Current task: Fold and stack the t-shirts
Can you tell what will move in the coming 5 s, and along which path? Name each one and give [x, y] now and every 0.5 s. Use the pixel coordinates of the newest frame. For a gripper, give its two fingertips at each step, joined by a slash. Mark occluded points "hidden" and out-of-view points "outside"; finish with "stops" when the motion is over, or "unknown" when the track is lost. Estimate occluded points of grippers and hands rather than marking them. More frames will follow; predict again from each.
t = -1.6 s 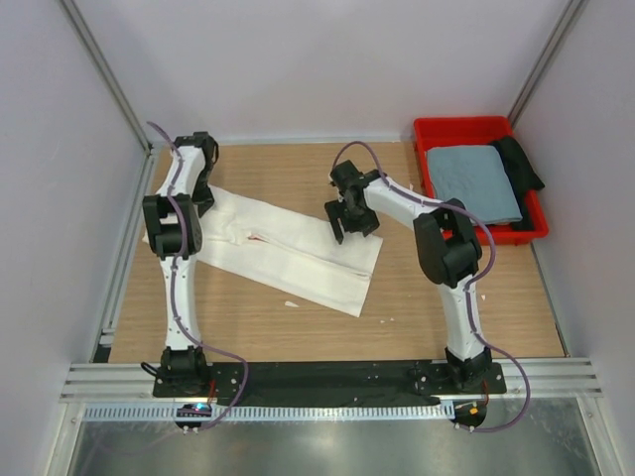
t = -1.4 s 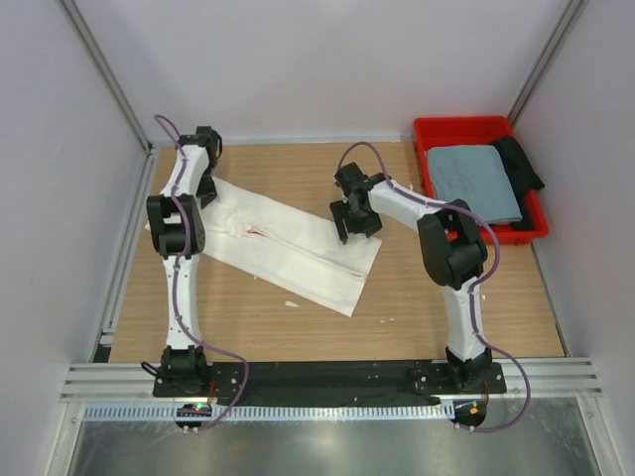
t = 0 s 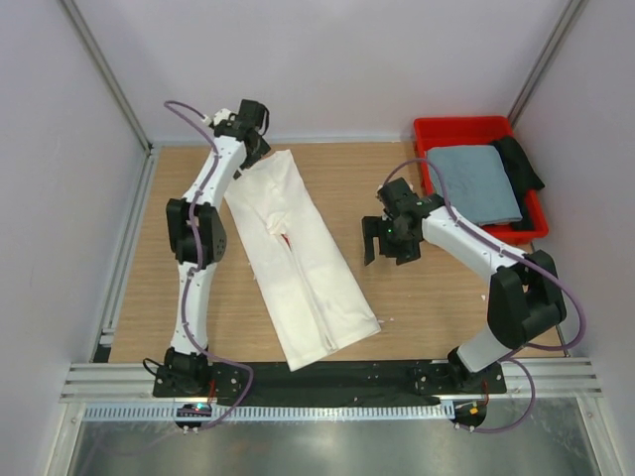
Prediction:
white t-shirt: [299, 258] [304, 252] [308, 247] stops
robot's left gripper: [239, 174]/[258, 157] [251, 198]/[268, 185] [281, 180]/[302, 170] [248, 165]/[274, 155] [253, 313]/[273, 306] [252, 340]/[271, 330] [257, 350]/[272, 340] [258, 350]/[271, 340] [263, 337]/[274, 330] [268, 336]/[275, 331] [268, 336]/[276, 331]
robot's right gripper: [367, 263]/[396, 263] [372, 261]/[401, 262] [357, 260]/[384, 264] [356, 287]/[377, 293] [358, 315]/[369, 318] [353, 330]/[366, 335] stops

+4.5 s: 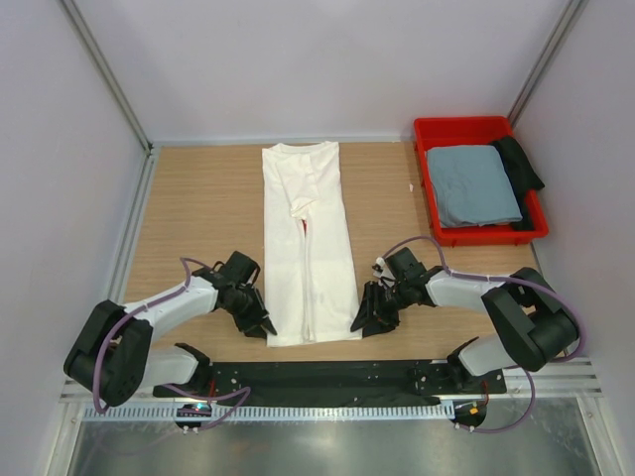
white t-shirt: [310, 246] [310, 246] [310, 246] [309, 245] [307, 237] [305, 215] [305, 209] [306, 207] [305, 205] [305, 202] [305, 199]
robot's left gripper: [268, 336]/[274, 332] [268, 336]/[276, 331] [268, 339]/[273, 336] [269, 339]/[269, 339] [268, 316]/[268, 316] [272, 248]/[272, 248] [271, 226]/[271, 226] [269, 225]/[269, 225] [271, 221]/[271, 221] [269, 215]/[269, 215] [270, 206]/[270, 206]
robot's right gripper: [352, 329]/[362, 334] [353, 330]/[362, 334] [354, 331]/[361, 334] [359, 334]/[359, 334] [356, 307]/[356, 307] [344, 240]/[344, 240] [344, 218]/[344, 218] [340, 210]/[340, 210] [341, 208]/[341, 208] [340, 204]/[340, 204] [338, 191]/[338, 191]

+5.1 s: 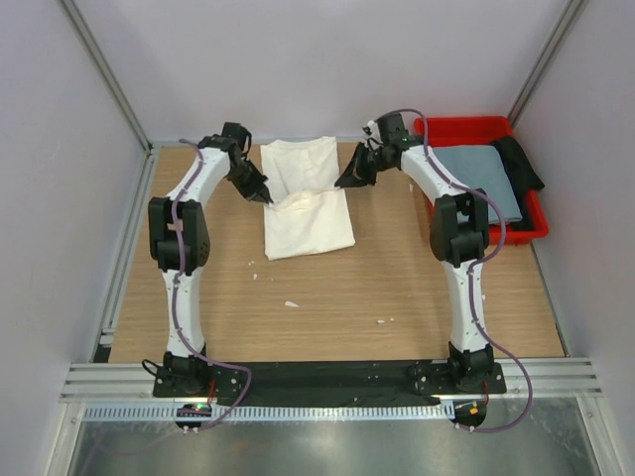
robot's left gripper: [271, 202]/[271, 202] [265, 208]/[272, 202] [263, 207]/[269, 204] [298, 220]/[301, 218] [301, 213]/[304, 211] [295, 209]/[299, 206] [288, 213]/[291, 211] [283, 216]/[286, 214] [283, 214]/[286, 212] [281, 219]/[283, 218] [275, 187]/[278, 185]
robot's right gripper: [337, 186]/[337, 186] [337, 191]/[341, 194] [348, 191]/[360, 196] [323, 201]/[324, 201] [323, 205]/[325, 206] [320, 175]/[323, 176] [332, 193]/[334, 194] [324, 194]/[325, 194] [318, 182]/[319, 182] [324, 185]/[325, 186] [321, 194]/[323, 195]

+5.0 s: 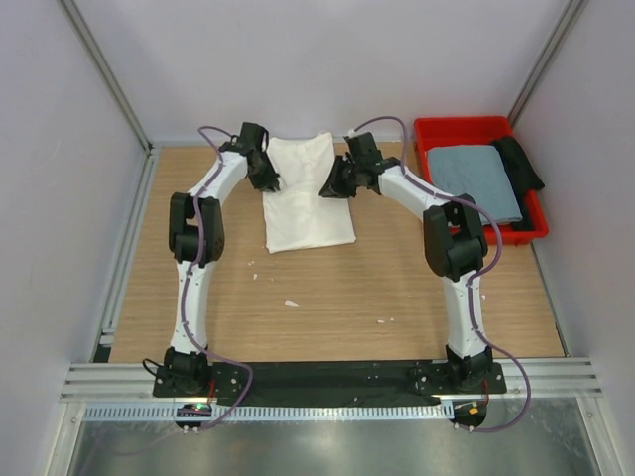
white t-shirt: [305, 192] [304, 192] [304, 192] [304, 191] [304, 192] [301, 196] [299, 198] [300, 203] [304, 208] stops
robot's left gripper: [276, 190]/[278, 188] [273, 194]/[276, 191] [273, 198]/[275, 196] [271, 195]/[275, 192] [281, 231]/[283, 229] [279, 239]/[280, 238] [279, 242]/[284, 239] [290, 257]/[293, 255] [276, 282]/[281, 277] [275, 229]/[277, 226] [267, 226]/[270, 221]
robot's right gripper: [321, 194]/[323, 195] [315, 199]/[318, 200] [331, 184]/[335, 188] [334, 181]/[337, 185] [315, 201]/[316, 202] [338, 242]/[338, 242] [335, 238]/[336, 239] [332, 245]/[333, 246] [352, 259]/[355, 261] [332, 205]/[335, 208] [338, 199]/[342, 205]

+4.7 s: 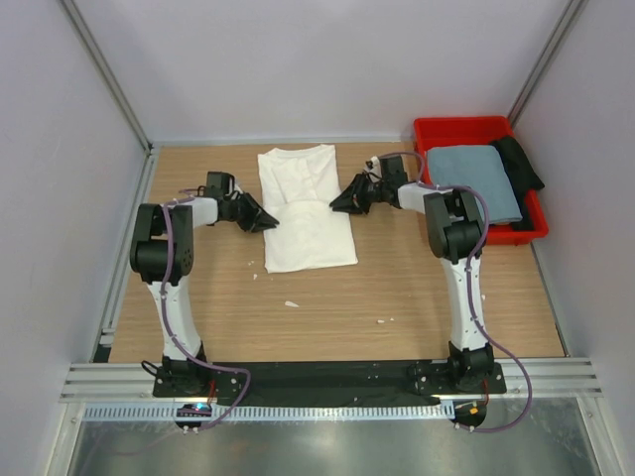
white t-shirt: [305, 209] [305, 209] [305, 209] [305, 209] [305, 209] [305, 209] [303, 216] [302, 225] [303, 254] [303, 280] [301, 267]
robot's left gripper: [275, 224]/[277, 222] [255, 233]/[264, 222] [253, 277]/[258, 266] [261, 282]/[264, 269] [266, 275]/[267, 263] [269, 271]/[270, 260] [271, 267]/[271, 265] [264, 277]/[264, 277] [259, 311]/[259, 311] [250, 336]/[250, 336] [246, 299]/[246, 299]
robot's right gripper: [332, 205]/[334, 209] [346, 201]/[356, 210] [361, 248]/[374, 261] [358, 257]/[365, 268] [351, 256]/[357, 265] [350, 256]/[355, 266] [348, 257]/[349, 259] [349, 269]/[349, 269] [351, 315]/[351, 315] [353, 332]/[353, 332] [348, 300]/[348, 300]

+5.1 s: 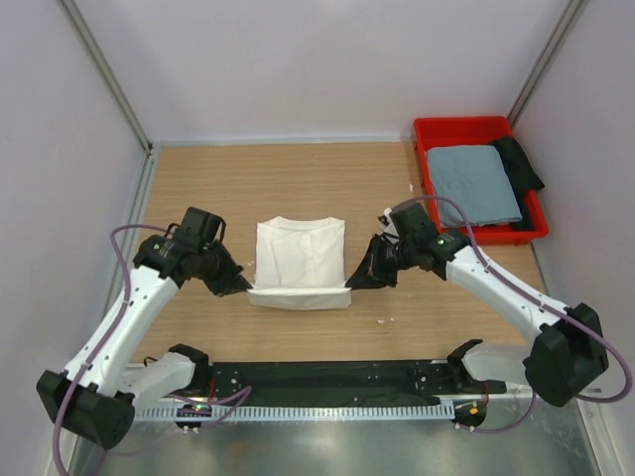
white t-shirt: [301, 264] [296, 255] [295, 250] [295, 246] [296, 242] [296, 236] [297, 233] [297, 234] [300, 238] stops
robot's left gripper: [249, 286]/[249, 286] [246, 249]/[246, 249] [249, 227]/[249, 227] [252, 213]/[252, 213] [258, 205]/[258, 205] [260, 201]/[261, 201] [243, 183]/[254, 178] [280, 214]/[281, 213] [279, 229]/[280, 228] [279, 226]/[281, 225] [276, 259]/[277, 259]
robot's right gripper: [348, 286]/[348, 286] [339, 256]/[339, 256] [336, 238]/[336, 238] [337, 224]/[337, 224] [337, 212]/[337, 212] [335, 207]/[335, 207] [350, 188]/[363, 199] [314, 236]/[314, 236] [335, 270]/[336, 270] [294, 253]/[297, 254] [328, 277]/[331, 279]

